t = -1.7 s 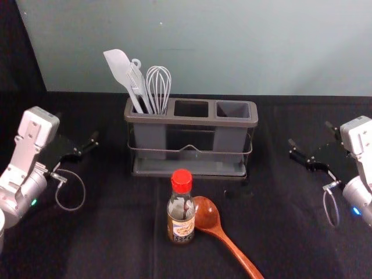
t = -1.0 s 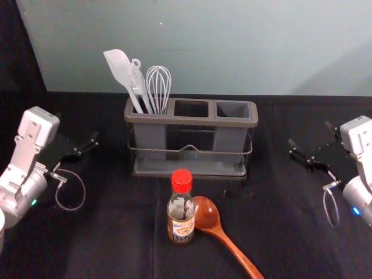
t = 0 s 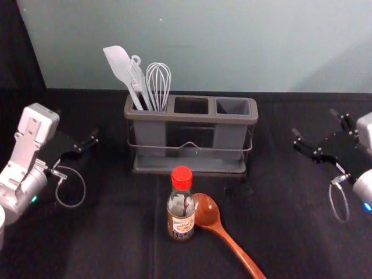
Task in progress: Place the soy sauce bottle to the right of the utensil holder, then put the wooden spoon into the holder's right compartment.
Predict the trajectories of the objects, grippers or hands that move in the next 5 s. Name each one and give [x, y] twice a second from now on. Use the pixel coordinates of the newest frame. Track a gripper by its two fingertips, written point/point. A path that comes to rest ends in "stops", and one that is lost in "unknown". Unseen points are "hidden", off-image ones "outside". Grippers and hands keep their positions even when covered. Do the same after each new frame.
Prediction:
soy sauce bottle with red cap: [181, 208] [181, 208] [181, 208] [181, 208] [181, 208] [181, 208] [181, 208] [181, 208] [181, 207] [185, 196] [200, 161]
robot's right gripper: [295, 135]/[329, 115] [290, 145]/[323, 121] [257, 187]/[281, 153] [223, 209]/[241, 171] [204, 226]/[217, 184] [189, 222]/[202, 181] [178, 208]/[192, 169] [173, 206]/[188, 167] [175, 199]/[185, 172] [181, 186]/[186, 172] [199, 142]/[206, 129]

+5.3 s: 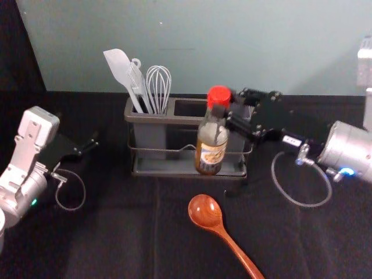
soy sauce bottle with red cap: [213, 133] [256, 130] [288, 131] [293, 134] [282, 131] [272, 133] [271, 134] [270, 136] stops
robot's right gripper: [215, 108]/[223, 95] [259, 94]/[267, 82] [300, 107]/[309, 95] [302, 114]/[311, 104] [286, 112]/[294, 101] [276, 116]/[285, 106] [276, 117]/[284, 108] [274, 118]/[282, 109] [272, 118]/[281, 110] [273, 118]/[281, 111] [267, 123]/[284, 107]

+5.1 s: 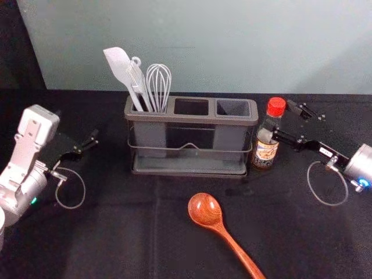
robot's right gripper: [267, 124]/[285, 107] [266, 126]/[288, 105] [281, 107]/[307, 82] [260, 119]/[288, 86] [212, 165]/[236, 130] [186, 206]/[211, 180] [187, 215]/[213, 193] [188, 218]/[214, 195] [187, 221]/[212, 198] stops

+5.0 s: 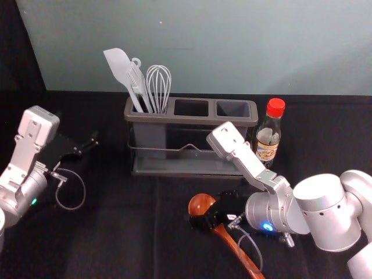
wooden spoon: [221, 233] [222, 233] [220, 202] [231, 141] [241, 76] [235, 43] [225, 37] [222, 45] [225, 59] [228, 77] [228, 95]
robot's right gripper: [187, 221]/[211, 200] [188, 220]/[210, 201] [184, 186]/[206, 163] [200, 122]/[225, 95] [218, 47]/[249, 23] [210, 10]/outside [195, 10]/outside [193, 15]/outside [197, 33]/[226, 12] [204, 50]/[233, 30] [209, 71]/[235, 52]

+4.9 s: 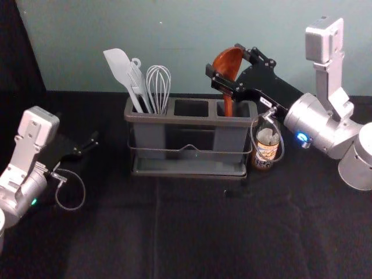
wooden spoon: [228, 94] [229, 101] [230, 108] [229, 110] [225, 108] stops
robot's right gripper: [208, 69]/[234, 50] [212, 84]/[237, 65] [214, 90]/[239, 71] [213, 91]/[240, 70] [212, 92]/[242, 69] [218, 79]/[250, 55] [248, 66]/[283, 42] [297, 82]/[336, 65] [315, 113]/[353, 100] [305, 138]/[339, 127] [297, 149]/[330, 139]

